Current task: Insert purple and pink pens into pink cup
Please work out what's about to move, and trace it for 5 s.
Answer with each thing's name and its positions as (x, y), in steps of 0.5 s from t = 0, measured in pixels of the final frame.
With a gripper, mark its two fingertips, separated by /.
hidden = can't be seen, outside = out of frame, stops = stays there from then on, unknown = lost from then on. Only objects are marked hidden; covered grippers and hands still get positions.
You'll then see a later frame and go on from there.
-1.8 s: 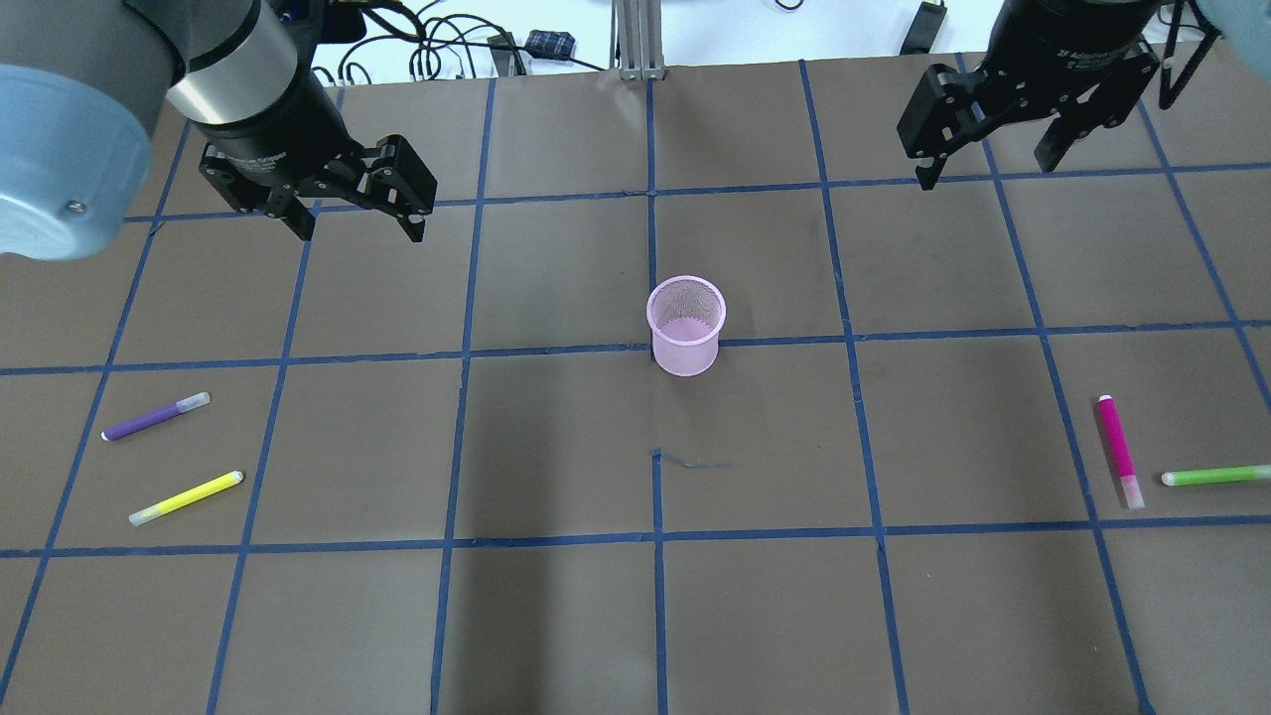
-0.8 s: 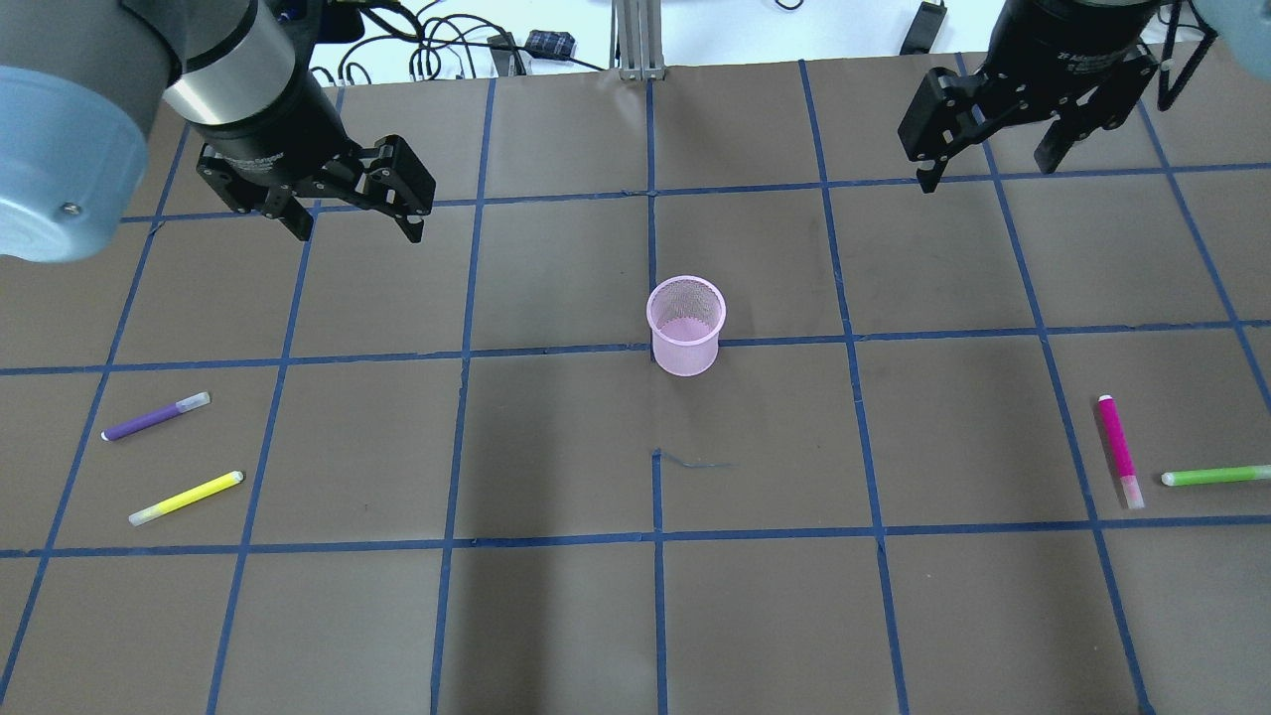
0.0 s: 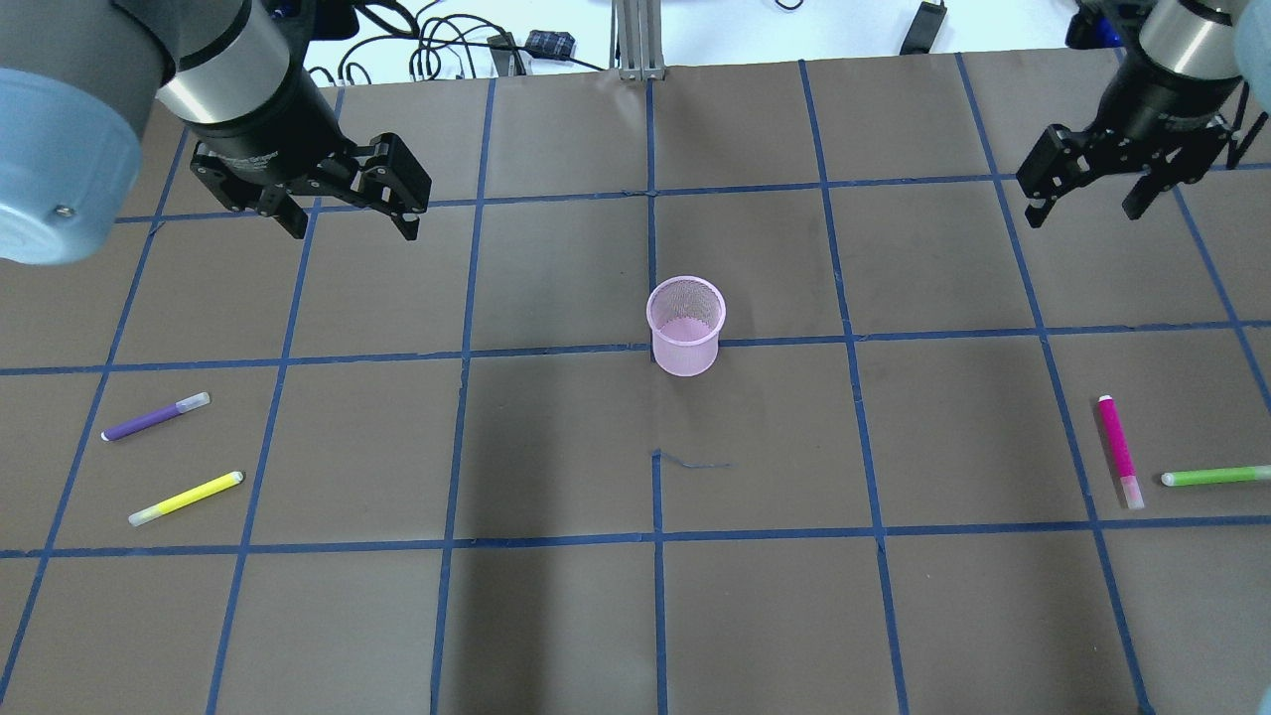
pink pen: (1120, 451) (1120, 451) (1120, 451) (1120, 451) (1086, 398) (1050, 343) (992, 287) (841, 229) (720, 193) (693, 222) (682, 253)
robot's left gripper: (311, 230)/(412, 231) (312, 230)/(414, 231) (312, 228)/(413, 229) (312, 230)/(413, 231) (306, 229)/(406, 230) (215, 222)/(304, 240) (129, 272)/(185, 310) (107, 328)/(125, 377) (107, 367)/(107, 425) (123, 390)/(122, 448) (130, 401)/(130, 449)
robot's right gripper: (1038, 223)/(1130, 215) (1088, 339)/(1167, 333) (1083, 405)/(1160, 399) (1086, 422)/(1157, 418) (1105, 424)/(1126, 423) (1117, 381)/(1132, 381) (969, 236)/(983, 233) (799, 154)/(814, 150) (705, 166)/(720, 161) (686, 195)/(701, 191) (669, 222)/(684, 219)

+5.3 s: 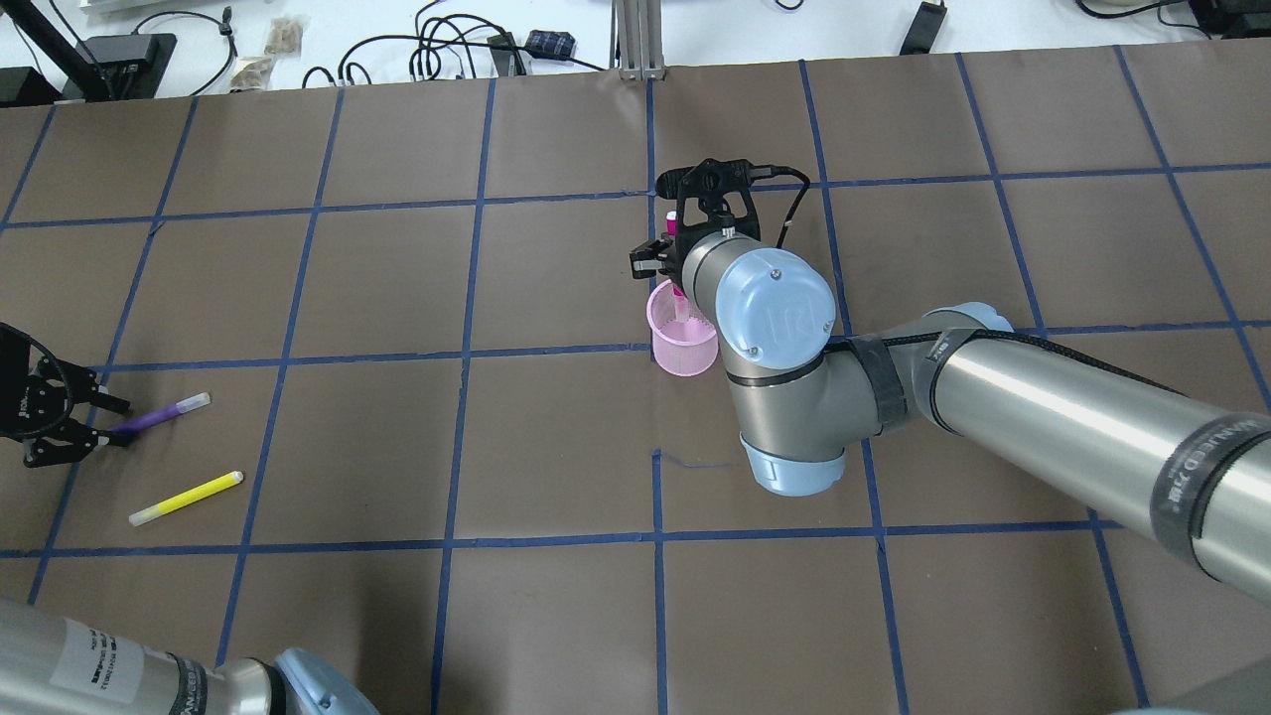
pink pen: (677, 268) (681, 286) (685, 305) (687, 314) stops
purple pen: (155, 417) (153, 394) (152, 371) (166, 328) (240, 281) (362, 257) (510, 275) (629, 294) (667, 299) (681, 309) (692, 321)
robot's left gripper: (132, 409)/(132, 440) (129, 415)/(129, 426) (117, 395)/(117, 401) (129, 342)/(129, 347) (202, 295)/(204, 299) (333, 279)/(338, 279) (501, 289)/(508, 286) (646, 309)/(652, 302) (684, 306)/(688, 300) (686, 317)/(697, 300) (659, 316)/(701, 239)
robot's right gripper: (670, 239)/(684, 236) (675, 259)/(691, 257) (673, 242)/(741, 233) (758, 127)/(840, 124) (857, 136)/(955, 136) (888, 206)/(999, 206) (895, 214)/(1000, 203) (905, 206)/(1010, 189) stops

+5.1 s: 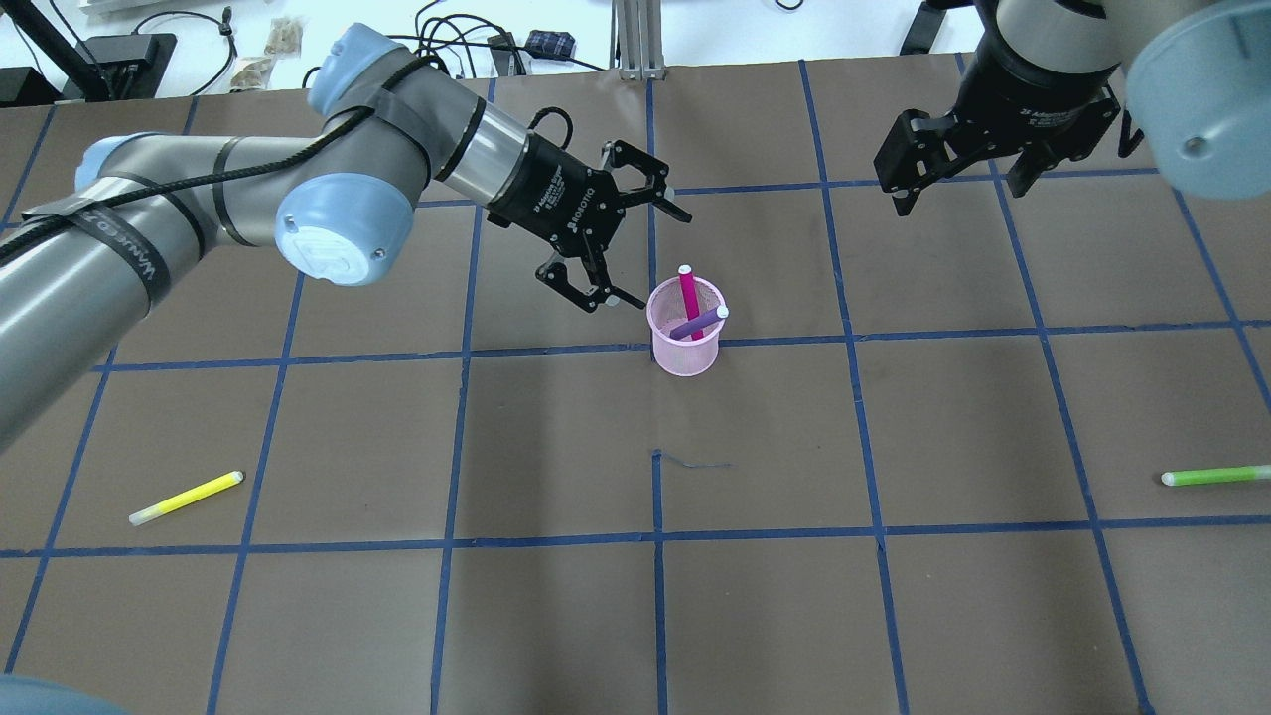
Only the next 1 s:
robot's left gripper: (647, 302)/(689, 223) (552, 253)/(609, 181) (357, 272)/(449, 259)

